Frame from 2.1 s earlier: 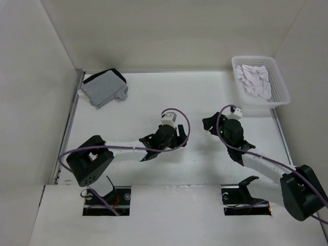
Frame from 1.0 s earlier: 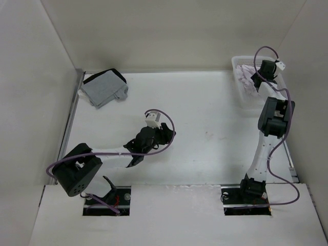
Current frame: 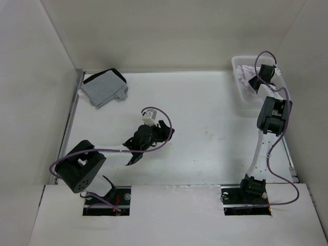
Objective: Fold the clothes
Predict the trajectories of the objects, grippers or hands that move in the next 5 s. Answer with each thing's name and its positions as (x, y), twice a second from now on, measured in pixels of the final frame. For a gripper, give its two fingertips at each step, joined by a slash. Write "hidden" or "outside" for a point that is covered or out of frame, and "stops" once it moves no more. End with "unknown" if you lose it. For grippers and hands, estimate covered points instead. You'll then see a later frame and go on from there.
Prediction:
white tank top: (254, 82) (243, 70) (206, 115) (186, 150) (185, 149) (184, 143) (178, 131) (162, 115) (148, 136) stops
robot's left gripper: (165, 129)/(174, 129) (164, 129)/(172, 128) (133, 122)/(140, 119) (140, 141)/(148, 139) (155, 149)/(164, 148) (165, 134)/(166, 134) (164, 109)/(166, 108) (151, 84)/(152, 83) (116, 119)/(120, 113) (119, 142)/(122, 140) (124, 151)/(131, 147)
robot's right gripper: (253, 83)/(253, 83) (264, 19)/(264, 19) (186, 102)/(187, 102) (191, 138)/(191, 138) (194, 155)/(201, 157) (191, 159)/(191, 159) (181, 143)/(181, 143) (159, 138)/(159, 138) (147, 171)/(153, 167) (172, 160)/(174, 160) (163, 159)/(166, 159)

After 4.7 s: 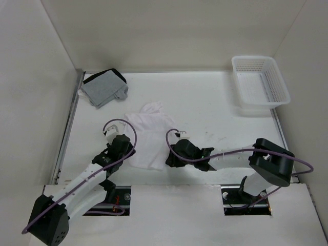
white tank top: (149, 136) (149, 136) (149, 136) (149, 136) (153, 136) (159, 137) (158, 137) (158, 138) (169, 125) (167, 121) (166, 120)
robot's left gripper: (125, 150)/(131, 147) (125, 150)/(131, 148) (128, 146)/(130, 145) (125, 150)/(130, 147) (127, 150)/(130, 149) (129, 143)/(130, 142) (127, 148)/(129, 147) (129, 149)/(130, 148) (123, 119)/(124, 119) (90, 80)/(92, 79) (111, 59)/(113, 58)
robot's right gripper: (166, 162)/(170, 162) (164, 156)/(167, 156) (168, 155)/(172, 155) (168, 153)/(169, 153) (172, 152)/(172, 152) (191, 142)/(191, 142) (196, 155)/(201, 157) (195, 158)/(195, 158) (206, 128)/(206, 128) (234, 94)/(234, 94) (211, 57)/(211, 57)

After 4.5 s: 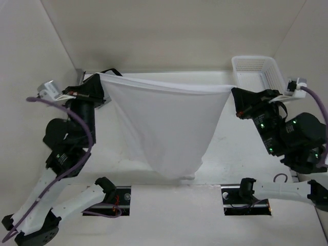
white tank top: (167, 121) (166, 119) (165, 117) (164, 115) (163, 114) (163, 112) (162, 104) stops
robot's left gripper: (96, 74)/(98, 73) (111, 51)/(112, 50) (94, 35)/(96, 33) (115, 125)/(117, 124) (115, 142)/(117, 141) (123, 87)/(124, 86) (130, 78)/(136, 74) (123, 119)/(129, 114) (126, 120)/(130, 116) stops
robot's right gripper: (232, 86)/(232, 86) (208, 47)/(208, 47) (228, 30)/(228, 30) (198, 141)/(198, 141) (191, 166)/(191, 166) (200, 102)/(200, 102) (192, 82)/(195, 84) (192, 113)/(192, 113) (192, 124)/(195, 126) (189, 123)/(191, 125) (190, 123)/(190, 123)

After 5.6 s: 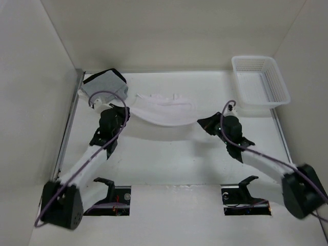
white tank top: (165, 110) (163, 150) (163, 148) (164, 144) (164, 141) (165, 144) (166, 145) (168, 145) (171, 145) (167, 145) (163, 145)
robot's left gripper: (126, 109)/(127, 108) (111, 118)/(112, 117) (128, 120)/(129, 119) (131, 105)/(132, 104) (125, 129)/(126, 128) (125, 145)/(126, 144) (133, 144)/(136, 142) (151, 151)/(154, 150) (140, 148)/(144, 146) (140, 143)/(144, 141) (135, 139)/(139, 137)
robot's right gripper: (198, 121)/(198, 121) (216, 133)/(216, 133) (204, 121)/(204, 121) (199, 108)/(199, 108) (200, 137)/(200, 137) (199, 156)/(199, 156) (200, 146)/(206, 149) (195, 145)/(197, 146) (203, 140)/(203, 140) (181, 130)/(181, 130) (148, 143)/(153, 142)

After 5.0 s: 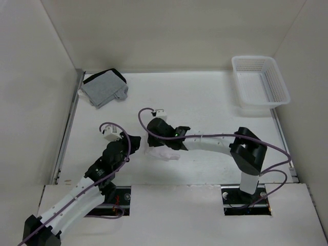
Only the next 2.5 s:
robot's left gripper: (135, 139)/(139, 137) (146, 139)/(151, 138) (149, 149)/(153, 148) (139, 142)/(147, 140) (124, 143)/(134, 138) (119, 145)/(128, 139)
robot's right gripper: (149, 140)/(153, 140) (161, 134)/(161, 134) (167, 131)/(167, 131) (169, 123)/(171, 124) (196, 114)/(204, 115) (217, 120)/(219, 121)

